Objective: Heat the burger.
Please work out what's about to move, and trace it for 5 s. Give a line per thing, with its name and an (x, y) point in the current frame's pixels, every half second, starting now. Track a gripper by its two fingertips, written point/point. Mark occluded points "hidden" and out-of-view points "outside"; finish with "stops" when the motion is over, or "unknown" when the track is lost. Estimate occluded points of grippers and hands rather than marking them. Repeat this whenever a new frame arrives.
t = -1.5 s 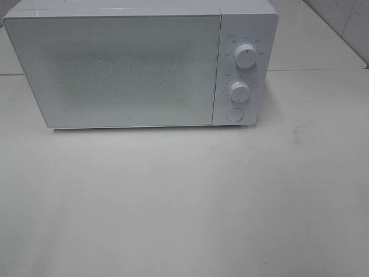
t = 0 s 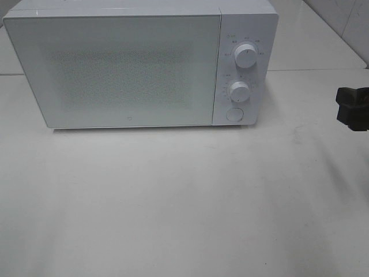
black robot gripper: outside outside (254, 117)/(258, 115) (255, 118)/(258, 118) (255, 118)/(257, 121) (253, 122)/(254, 125) (250, 126)/(251, 130) (247, 125)/(247, 128) (241, 116)/(242, 119) (237, 113)/(237, 116) (236, 113)/(236, 116)

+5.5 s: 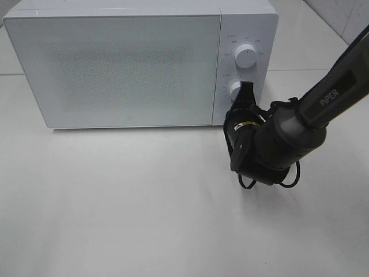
white microwave door: (122, 72) (122, 72) (118, 79) (92, 109) (60, 132) (46, 141) stops
black robot gripper: (235, 113)/(235, 116) (235, 112)/(235, 116) (234, 111)/(234, 114) (233, 111)/(233, 114) (232, 110)/(232, 114) (232, 110)/(233, 113) (234, 109)/(236, 112) (221, 124)/(224, 126) (217, 159)/(220, 158) (240, 176)/(238, 173) (248, 166)/(245, 163)

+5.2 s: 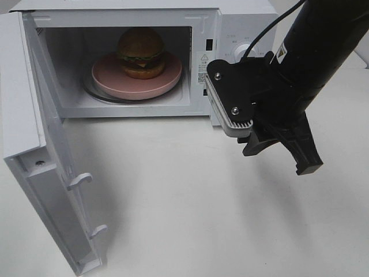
black robot gripper: (247, 155)/(244, 152) (245, 164)/(242, 161) (225, 149)/(222, 145) (196, 130)/(194, 122) (178, 125)/(175, 107) (160, 121)/(157, 92) (155, 118)/(153, 89) (151, 116)/(149, 86) (147, 113)/(146, 84) (144, 113)/(144, 83) (142, 107)/(142, 86)

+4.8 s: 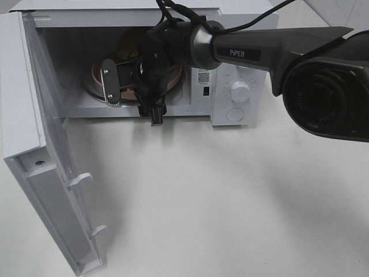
pink plate: (137, 75) (137, 75) (138, 73) (141, 78) (140, 83) (140, 91) (148, 99) (160, 104) (192, 113) (236, 125) (283, 135)
burger: (141, 53) (141, 53) (144, 53) (146, 57) (145, 62) (146, 68) (155, 71) (167, 72) (197, 77) (238, 83) (285, 93)
black robot gripper: (142, 112)/(142, 83) (142, 99)/(142, 90) (142, 95)/(142, 90) (145, 100)/(145, 95) (147, 107)/(147, 101) (152, 116)/(152, 110) (169, 123)/(169, 116) (190, 128)/(190, 121) (233, 137)/(233, 129) (289, 148)/(289, 140) outside

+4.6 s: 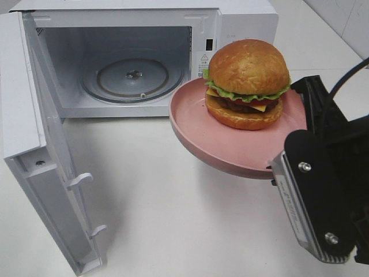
pink plate: (244, 127) (293, 137) (342, 148) (368, 149) (368, 145) hidden hidden hidden (368, 207) stops
burger: (246, 85) (295, 96) (344, 106) (368, 110) hidden hidden hidden hidden hidden hidden hidden
black robot gripper: (300, 151)/(300, 142) outside outside outside outside outside (368, 195)/(368, 186) (368, 202)/(368, 194) (368, 212)/(368, 204) (368, 215)/(368, 197) (359, 216)/(368, 180)

